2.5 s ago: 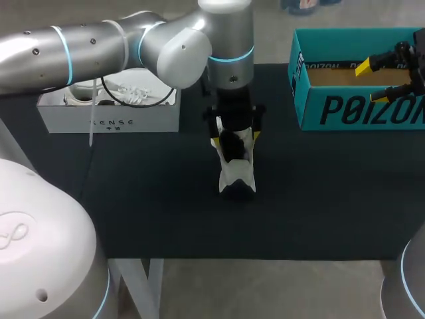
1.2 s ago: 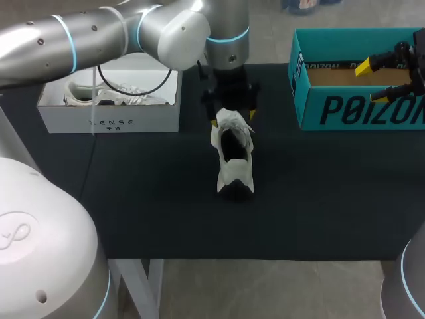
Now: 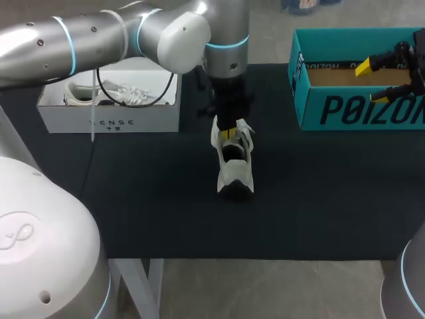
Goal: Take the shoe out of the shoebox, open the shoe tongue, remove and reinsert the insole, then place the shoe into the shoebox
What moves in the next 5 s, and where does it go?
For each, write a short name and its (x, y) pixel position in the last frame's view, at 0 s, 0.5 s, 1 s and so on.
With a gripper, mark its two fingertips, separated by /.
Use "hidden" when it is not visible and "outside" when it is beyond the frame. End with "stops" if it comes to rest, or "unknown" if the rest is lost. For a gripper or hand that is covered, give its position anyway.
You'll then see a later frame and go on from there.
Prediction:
white sneaker with black N logo: (234, 154) (234, 154) (234, 154) (234, 154) (234, 154) (234, 154) (234, 154) (234, 154) (231, 148) (216, 122) (222, 110)
robot's left gripper: (228, 135)/(227, 135) (235, 138)/(235, 138) (232, 138)/(232, 138) (234, 141)/(234, 141) (228, 150)/(229, 164) (236, 154)/(238, 178) (240, 168)/(242, 194) (233, 176)/(235, 197) (235, 186)/(235, 190) (204, 156)/(202, 160) (207, 140)/(206, 144)

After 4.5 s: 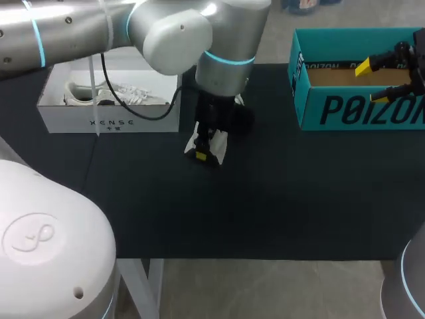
white sneaker with black N logo: (216, 122) (222, 110) (219, 102) (224, 103) (229, 112) (207, 102) (167, 73) (146, 48) (142, 43) (131, 46) (114, 48)
robot's left gripper: (204, 156)/(202, 160) (207, 140)/(206, 144) (188, 127)/(184, 130) (187, 125)/(183, 127) (174, 120)/(168, 120) (155, 104)/(150, 103) (110, 74)/(104, 73) (88, 48)/(82, 47) (88, 46)/(82, 45) (83, 47)/(77, 47) (62, 43)/(57, 42)

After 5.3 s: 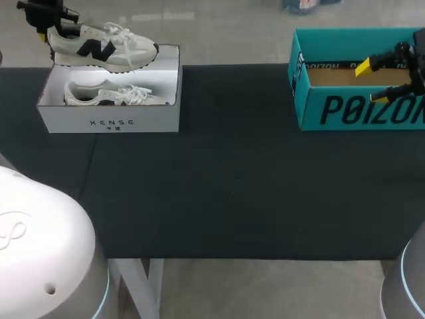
white sneaker with black N logo: (103, 49) (111, 58) (116, 65) (117, 78) stops
robot's left gripper: (52, 42)/(47, 40) (63, 50)/(59, 48) (71, 60)/(66, 59) (81, 71)/(68, 68) (86, 54)/(58, 52) (85, 51)/(55, 48) (85, 55)/(55, 52) (89, 70)/(59, 66) (84, 81)/(54, 79) (84, 82)/(54, 79) (85, 87)/(55, 86)

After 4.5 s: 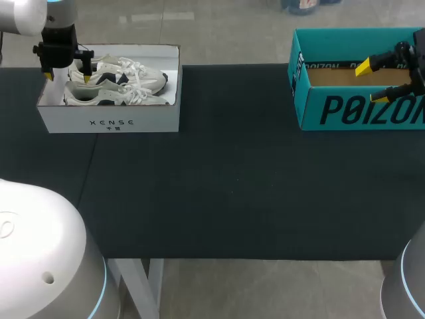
white sneaker with black N logo: (116, 102) (116, 102) (116, 102) (116, 102) (116, 102) (115, 97) (109, 79) (106, 68) (118, 64) (144, 72) (189, 99)
robot's left gripper: (84, 82)/(54, 79) (85, 87)/(55, 86) (83, 95)/(53, 95) (81, 99)/(57, 99) (76, 104)/(62, 104) (69, 102)/(65, 102) (63, 80)/(59, 80) (59, 72)/(55, 72) (62, 70)/(57, 71) (93, 78)/(88, 79) (145, 102)/(140, 103)

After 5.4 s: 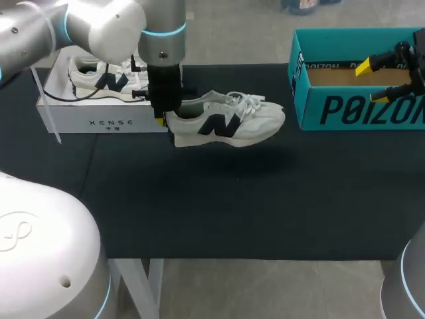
white sneaker with black N logo: (225, 121) (226, 139) (227, 157) (228, 171) stops
robot's left gripper: (167, 123)/(162, 123) (183, 152)/(179, 152) (173, 165)/(168, 165) (182, 166)/(168, 166) (186, 148)/(154, 157) (186, 137)/(155, 150) (186, 123)/(163, 145) (177, 121)/(167, 146) (158, 131)/(162, 155) (157, 139)/(158, 165) (164, 148)/(163, 171)

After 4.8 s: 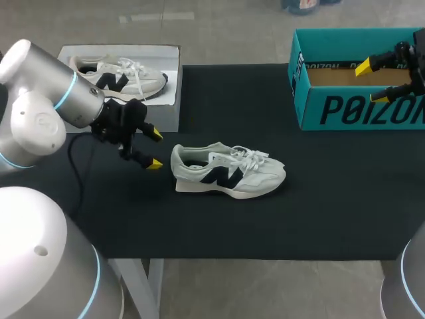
robot's left gripper: (160, 142)/(159, 166) (172, 155)/(170, 177) (182, 160)/(178, 183) (190, 164)/(186, 187) (191, 165)/(190, 187) stops
robot's right gripper: (356, 75)/(369, 97) (356, 75)/(369, 97) (356, 75)/(369, 97) (356, 75)/(369, 97) (356, 75)/(369, 97) (356, 75)/(369, 97) (356, 75)/(369, 97) (329, 92)/(351, 111) (286, 121)/(319, 134) (281, 124)/(318, 131) (260, 133)/(296, 134)

